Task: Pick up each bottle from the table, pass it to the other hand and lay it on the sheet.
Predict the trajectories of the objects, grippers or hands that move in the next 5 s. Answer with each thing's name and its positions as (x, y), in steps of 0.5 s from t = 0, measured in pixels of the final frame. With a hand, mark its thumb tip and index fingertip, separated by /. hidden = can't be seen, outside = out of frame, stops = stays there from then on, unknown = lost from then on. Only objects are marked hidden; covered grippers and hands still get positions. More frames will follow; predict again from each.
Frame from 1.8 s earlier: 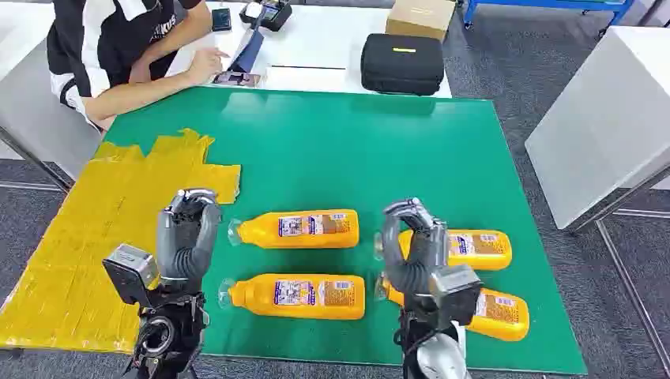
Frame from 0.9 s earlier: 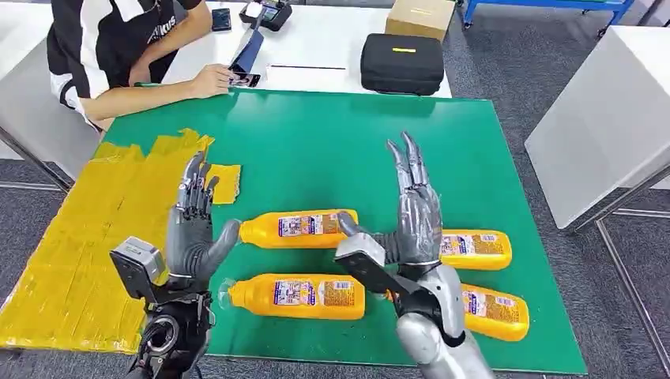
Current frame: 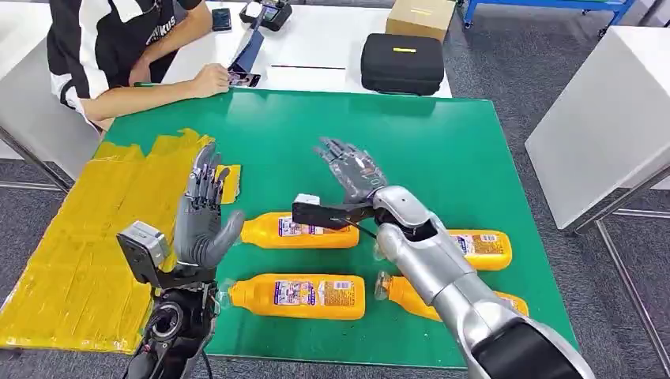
orange juice bottle: (296, 229) (296, 229) (296, 229) (296, 229) (296, 229) (296, 229) (296, 229) (317, 181) (341, 137) (329, 134) (285, 155)
left robot hand: (240, 214)/(213, 143) (242, 211)/(215, 146) (245, 209)/(218, 148) (247, 209)/(221, 150) (248, 210)/(224, 152) (245, 212)/(225, 147) (244, 211)/(224, 142) (243, 219)/(225, 148) (244, 220)/(239, 154) (239, 205)/(247, 146) (231, 187)/(234, 131)
right robot hand: (322, 213)/(315, 149) (318, 226)/(308, 170) (314, 240)/(300, 192) (319, 243)/(311, 199) (323, 246)/(316, 205) (326, 248)/(318, 209) (328, 248)/(322, 211) (340, 218)/(349, 176) (349, 189)/(375, 145) (334, 191)/(365, 144) (303, 212)/(327, 159)

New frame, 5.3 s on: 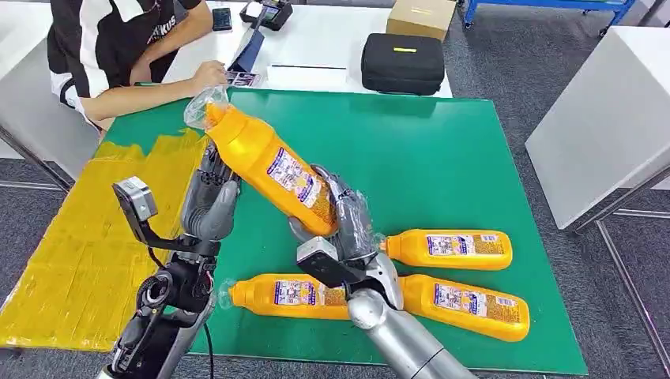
orange juice bottle: (270, 166) (239, 192) (235, 193) (232, 194) (228, 193) (205, 178) (166, 159) (167, 165) (167, 185) (167, 205) (164, 223)
left robot hand: (232, 184)/(223, 130) (231, 185)/(227, 127) (227, 186)/(227, 134) (224, 184)/(231, 153) (219, 183)/(229, 152) (197, 162)/(199, 135) (182, 148)/(161, 121) (205, 180)/(179, 134) (201, 199)/(183, 154) (198, 217)/(186, 174) (193, 235)/(187, 192)
right robot hand: (292, 220)/(314, 168) (271, 240)/(283, 182) (267, 242)/(277, 185) (267, 246)/(277, 187) (268, 252)/(281, 187) (268, 267)/(294, 178) (287, 260)/(320, 167) (292, 264)/(320, 165) (297, 264)/(325, 165) (302, 265)/(329, 166) (305, 265)/(331, 168)

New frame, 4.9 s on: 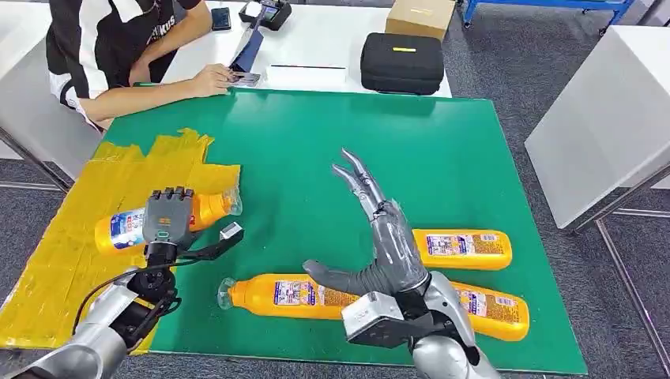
orange juice bottle: (166, 221) (154, 231) (135, 244) (132, 240) (129, 229) (126, 212) (122, 195) (121, 187) (122, 194) (122, 204) (125, 204)
orange juice bottle: (295, 296) (295, 296) (295, 296) (295, 296) (295, 296) (295, 296) (295, 296) (295, 296) (293, 292) (289, 281) (296, 268)
left robot hand: (195, 232)/(189, 191) (184, 243)/(178, 198) (172, 250)/(161, 204) (170, 245)/(154, 190) (170, 231)/(143, 183) (176, 215)/(143, 166) (183, 199)/(143, 149) (190, 181)/(139, 129) (194, 167)/(132, 115) (200, 161)/(132, 108) (201, 163)/(132, 112)
right robot hand: (306, 265)/(333, 166) (305, 268)/(324, 173) (307, 275)/(320, 184) (304, 282)/(311, 196) (299, 296)/(307, 212) (302, 309)/(309, 232) (306, 322)/(310, 253) (311, 329)/(312, 266) (317, 322)/(310, 263) (317, 311)/(297, 260) (317, 299)/(305, 249)

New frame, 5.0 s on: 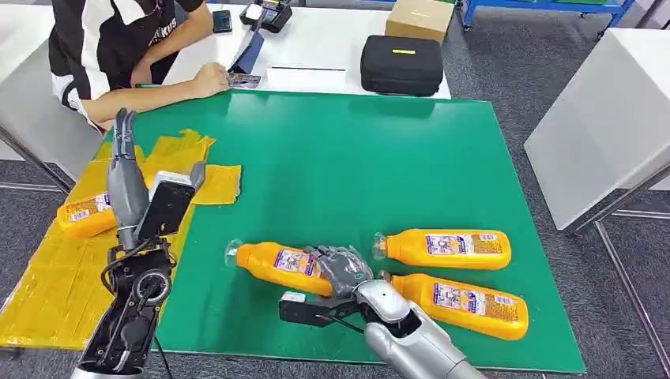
orange juice bottle: (125, 204) (122, 203) (121, 198) (229, 148) (268, 113) (271, 105) (271, 104) (254, 95) stops
orange juice bottle: (296, 268) (299, 214) (313, 182) (316, 177) (297, 191) (263, 208) (258, 208) (253, 211) (250, 213) (241, 208) (219, 194)
left robot hand: (201, 163)/(132, 112) (206, 170)/(137, 113) (228, 188)/(193, 129) (240, 195)/(227, 136) (243, 187)/(235, 132) (246, 185)/(238, 132) (243, 188)/(241, 134) (236, 186)/(249, 165) (232, 185)/(246, 166) (225, 181)/(234, 163) (216, 176)/(208, 155)
right robot hand: (317, 299)/(305, 249) (322, 264)/(319, 204) (325, 235)/(342, 179) (325, 228)/(347, 175) (307, 240)/(325, 184) (282, 254)/(293, 196) (278, 253)/(289, 195) (275, 257)/(285, 199) (270, 260)/(284, 196) (278, 260)/(309, 186) (310, 246)/(366, 171)
person's hand, left in image: (225, 69)/(228, 81) (166, 150)/(200, 143) (161, 158)/(189, 157) (202, 144)/(219, 127) (224, 110)/(237, 93) (230, 86)/(241, 79) (232, 87)/(243, 80) (221, 80)/(228, 72) (224, 83)/(235, 75) (226, 91)/(246, 80) (227, 85)/(250, 76)

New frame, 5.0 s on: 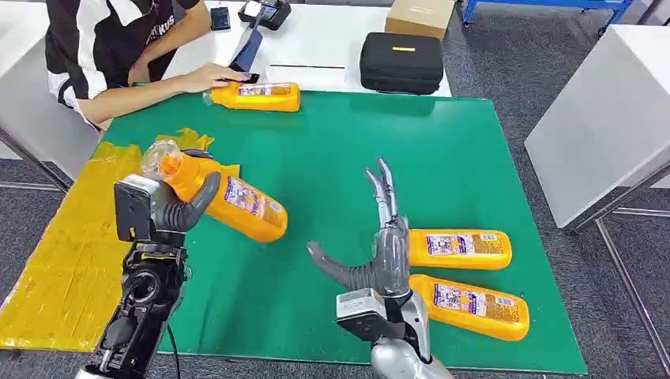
orange juice bottle: (219, 194) (174, 182) (182, 202) (183, 218) (183, 219) (182, 213) (185, 208) stops
left robot hand: (216, 176)/(208, 155) (209, 178)/(157, 151) (228, 215)/(215, 175) (226, 237)/(222, 200) (224, 245)/(225, 199) (230, 232)/(215, 178) (230, 217)/(198, 155) (229, 201)/(181, 132) (231, 212)/(186, 128) (238, 215)/(195, 129) (243, 216)/(204, 131)
right robot hand: (310, 246)/(366, 171) (345, 235)/(426, 162) (356, 235)/(439, 163) (362, 243)/(445, 172) (371, 244)/(455, 177) (380, 239)/(466, 176) (410, 228)/(489, 170) (441, 218)/(512, 165) (444, 244)/(451, 177) (451, 250)/(445, 185) (449, 249)/(442, 186)
person's hand, left in image: (227, 85)/(250, 76) (221, 101)/(245, 86) (211, 91)/(221, 80) (214, 90)/(225, 78) (218, 86)/(227, 77) (220, 83)/(229, 77) (223, 83)/(235, 78) (225, 84)/(242, 80) (227, 84)/(247, 80) stops

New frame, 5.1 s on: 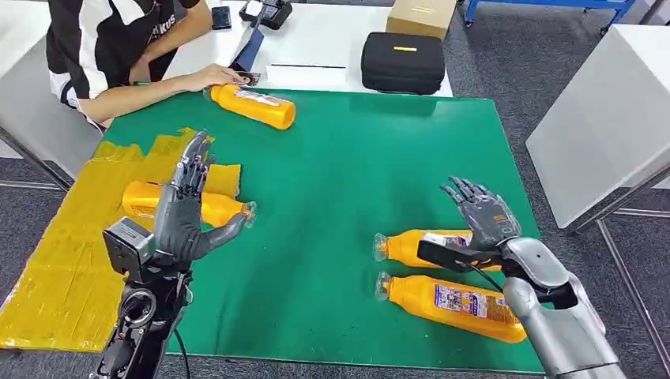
orange juice bottle: (186, 205) (186, 205) (186, 205) (186, 205) (186, 205) (186, 205) (186, 205) (186, 205) (192, 198) (207, 170) (218, 147)
orange juice bottle: (446, 249) (445, 246) (444, 244) (445, 246) (441, 242) (435, 211) (438, 164) (456, 149) (393, 151) (319, 167) (293, 178)
left robot hand: (244, 216)/(205, 131) (242, 212)/(205, 130) (244, 210)/(206, 130) (249, 207)/(210, 131) (250, 211)/(212, 133) (249, 220)/(213, 138) (253, 229)/(219, 146) (266, 237)/(238, 150) (280, 241)/(260, 154) (286, 237)/(263, 154) (287, 235)/(258, 157)
right robot hand: (448, 248)/(442, 186) (448, 253)/(441, 199) (453, 261)/(445, 211) (459, 263)/(454, 215) (461, 262)/(457, 219) (456, 239)/(459, 195) (447, 200)/(474, 149) (444, 187)/(493, 137) (387, 189)/(426, 136) (332, 206)/(349, 146) (313, 216)/(322, 155)
person's hand, left in image: (227, 84)/(248, 81) (227, 84)/(245, 79) (226, 84)/(243, 77) (224, 84)/(237, 76) (223, 86)/(233, 79) (222, 86)/(231, 81) (215, 91)/(225, 91) (195, 104)/(207, 121) (177, 158)/(153, 165) (185, 144)/(171, 161) (189, 124)/(179, 154)

